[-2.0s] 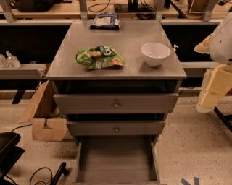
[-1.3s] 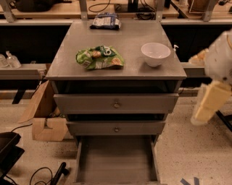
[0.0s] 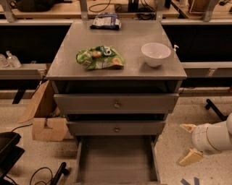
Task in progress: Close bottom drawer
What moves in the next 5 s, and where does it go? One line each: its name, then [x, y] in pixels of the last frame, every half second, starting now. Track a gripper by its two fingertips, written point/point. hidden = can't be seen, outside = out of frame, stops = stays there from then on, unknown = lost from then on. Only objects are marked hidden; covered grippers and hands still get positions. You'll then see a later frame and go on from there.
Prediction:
white gripper with yellow fingers: [181, 126]/[179, 164] [178, 136]/[178, 152] [170, 146]/[170, 153] [158, 156]/[159, 161] [147, 167]/[147, 169] [146, 173]/[146, 176] outside outside outside outside outside

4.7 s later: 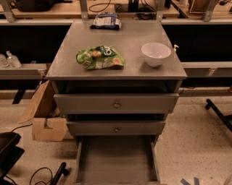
grey wooden drawer: [116, 162] [116, 162] [116, 161] [116, 160] [116, 159] [116, 156] [117, 154] [117, 152] [116, 150] [116, 149] [116, 147]
white gripper with yellow fingers: outside outside outside outside [126, 184]/[126, 184] [126, 184]/[126, 184] [125, 182]/[125, 183] [124, 177]/[124, 180] [124, 173]/[124, 175] [122, 170]/[122, 172] [120, 167]/[120, 170]

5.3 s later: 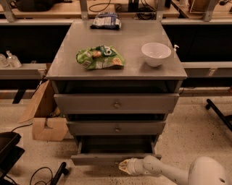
white gripper with yellow fingers: [119, 165]/[119, 168] [118, 162]/[118, 165] [117, 160]/[117, 163] [117, 160]/[116, 163] [116, 160]/[115, 166] [116, 159]/[117, 176] [116, 159]/[118, 180] [116, 159]/[116, 173] [116, 160]/[115, 167] [120, 159]/[119, 162] [127, 158]/[127, 160]

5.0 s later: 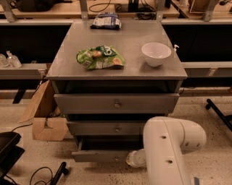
grey wooden drawer: [116, 145] [116, 143] [116, 142] [116, 141] [116, 141] [116, 140] [116, 139] stops
white gripper with yellow fingers: [127, 158]/[127, 160] [129, 156]/[128, 158] [130, 154]/[130, 156] [131, 152]/[130, 155] [131, 150]/[130, 153] [131, 149]/[130, 152] [132, 148]/[131, 151] [131, 149]/[130, 154] [130, 150]/[131, 162] [131, 148]/[132, 166] [130, 148]/[131, 164]

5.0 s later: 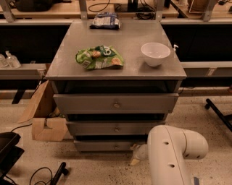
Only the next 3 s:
white gripper with yellow fingers: [130, 148]/[131, 164] [130, 147]/[130, 158] [129, 146]/[129, 150] [131, 146]/[131, 150] [134, 150]/[133, 152] [148, 153]/[148, 155] [163, 157]/[163, 159]

